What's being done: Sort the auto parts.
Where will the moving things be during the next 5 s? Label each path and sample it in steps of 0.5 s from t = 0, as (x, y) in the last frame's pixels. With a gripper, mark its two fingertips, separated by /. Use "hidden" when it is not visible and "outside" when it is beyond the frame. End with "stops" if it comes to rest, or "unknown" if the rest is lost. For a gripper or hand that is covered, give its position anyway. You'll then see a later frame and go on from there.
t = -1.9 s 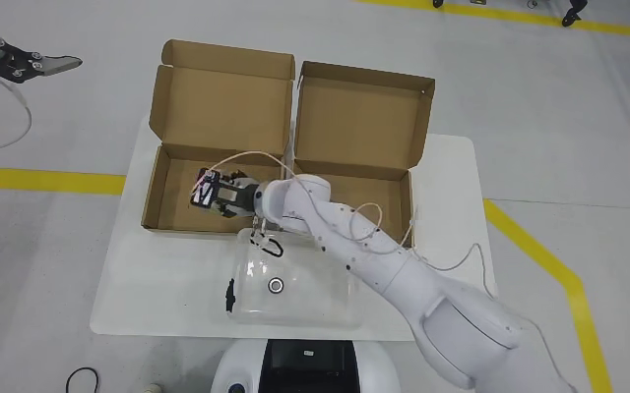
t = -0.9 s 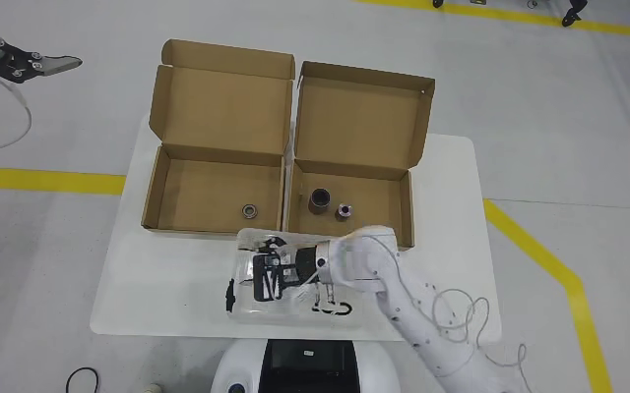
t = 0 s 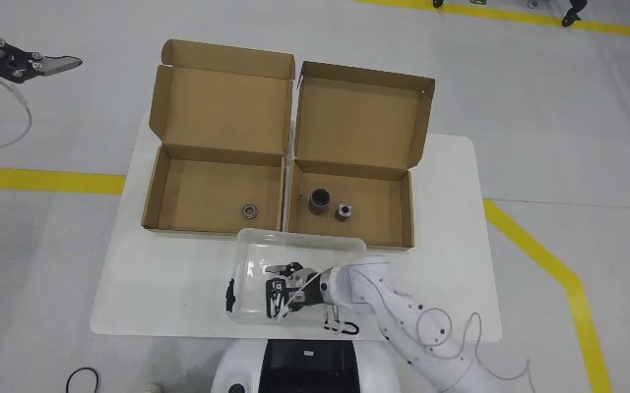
round metal bearing: hidden hidden hidden hidden hidden (266, 259) (260, 229) (253, 199) (251, 179) (255, 183) (257, 188)
robot's right gripper: (272, 310)/(270, 271) (269, 314)/(268, 275) (270, 304)/(270, 280) (267, 289)/(267, 283) (261, 279)/(262, 272) (260, 270)/(261, 262) (261, 249)/(262, 239) (248, 217)/(251, 205) (245, 195)/(247, 181) (258, 198)/(262, 183) (247, 207)/(250, 195)

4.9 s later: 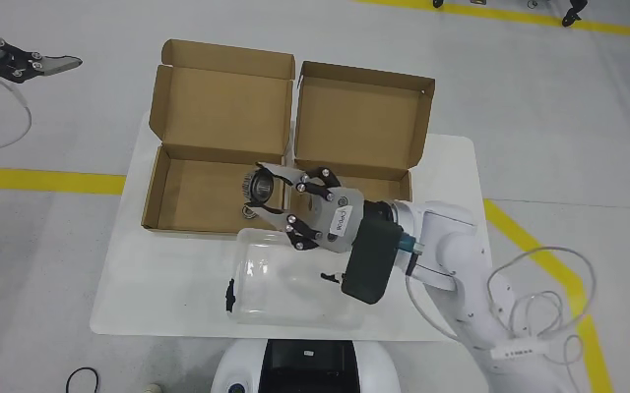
round metal bearing: (258, 187) (255, 196) (251, 197) hidden hidden hidden hidden (253, 197) stops
robot's right gripper: (249, 206)/(252, 193) (246, 208)/(249, 199) (243, 206)/(245, 198) (237, 201)/(239, 195) (241, 189)/(244, 184) (242, 194)/(251, 179) (222, 203)/(237, 171) (220, 224)/(241, 164) (247, 237)/(271, 175) (286, 237)/(322, 181) (322, 244)/(369, 196)

